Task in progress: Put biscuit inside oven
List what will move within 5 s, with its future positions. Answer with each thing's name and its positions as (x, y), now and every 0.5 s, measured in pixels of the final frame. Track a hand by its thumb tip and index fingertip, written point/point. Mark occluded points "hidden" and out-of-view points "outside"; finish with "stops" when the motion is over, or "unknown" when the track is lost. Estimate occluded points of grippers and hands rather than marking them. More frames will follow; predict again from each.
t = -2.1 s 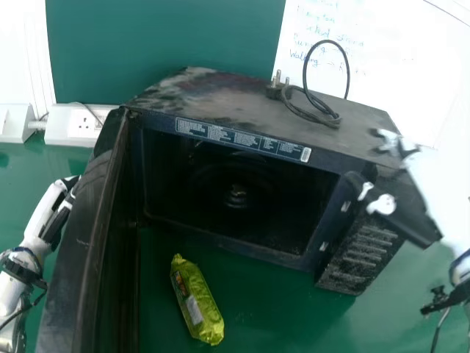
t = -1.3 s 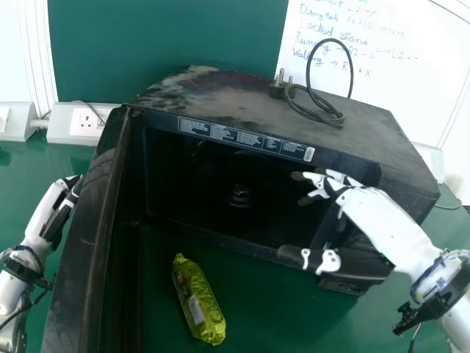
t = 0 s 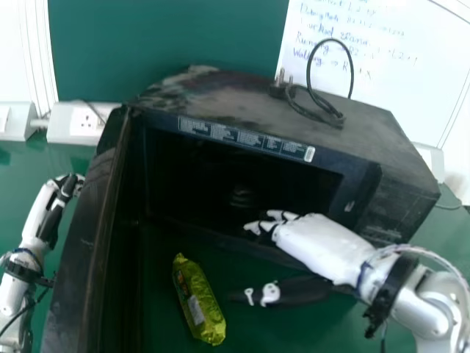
left robot hand: (73, 176)/(85, 182) (76, 177)/(86, 181) (79, 178)/(87, 181) (82, 179)/(88, 180) (83, 177)/(90, 179) (83, 175)/(90, 176) (83, 172)/(90, 174) (84, 172)/(91, 174) stops
right robot hand: (230, 296)/(244, 228) (217, 300)/(238, 242) (204, 304)/(232, 255) (192, 307)/(226, 269) (176, 324)/(214, 278) (174, 324)/(213, 282) (184, 319)/(218, 279) (188, 318)/(220, 284) (186, 315)/(218, 280) (182, 311)/(215, 276) (183, 306)/(214, 273)

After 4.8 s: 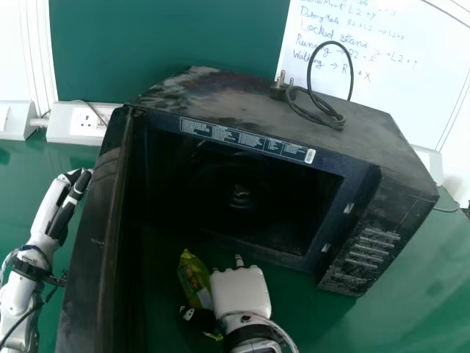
yellow-green biscuit packet: (203, 296) (205, 294) (209, 292) (213, 292) (233, 276) (247, 256) (248, 233) (247, 211) (243, 202) (241, 196) (243, 189)
black microwave door: (107, 257) (110, 257) (111, 257) (112, 257) (114, 257) stops
right robot hand: (181, 309)/(213, 274) (185, 302)/(215, 273) (189, 295)/(218, 272) (193, 293)/(222, 273) (211, 277)/(245, 257) (226, 256)/(260, 235) (228, 231)/(261, 211) (228, 210)/(259, 191) (225, 202)/(254, 183) (224, 197)/(250, 178) (228, 190)/(252, 173)

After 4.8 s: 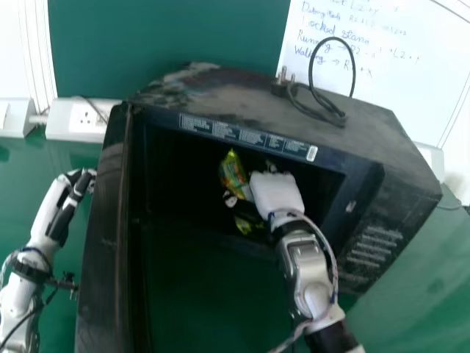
yellow-green biscuit packet: (242, 193) (244, 182) (234, 183) (221, 187) (215, 189) (215, 189) (215, 189) (215, 189) (215, 190) hidden hidden
black microwave door: (116, 257) (116, 257) (116, 257) (117, 257) (117, 257) (117, 257) (117, 257) (117, 257) (117, 257) (158, 249) (209, 239)
left robot hand: (87, 174)/(96, 175) (87, 174)/(96, 176) (87, 175)/(96, 176) (87, 175)/(96, 176) (87, 175)/(96, 176) (87, 175)/(97, 176) (86, 174)/(96, 176) (85, 173)/(96, 177) (82, 172)/(97, 177) (95, 185)/(112, 186) (113, 201)/(132, 197)
right robot hand: (225, 193)/(250, 176) (231, 184)/(255, 168) (229, 180)/(253, 161) (224, 176)/(251, 155) (222, 182)/(249, 159) (221, 193)/(249, 170) (232, 202)/(256, 176) (253, 207)/(279, 181) (308, 180)/(331, 156) (372, 169)/(385, 139) (436, 163)/(437, 126)

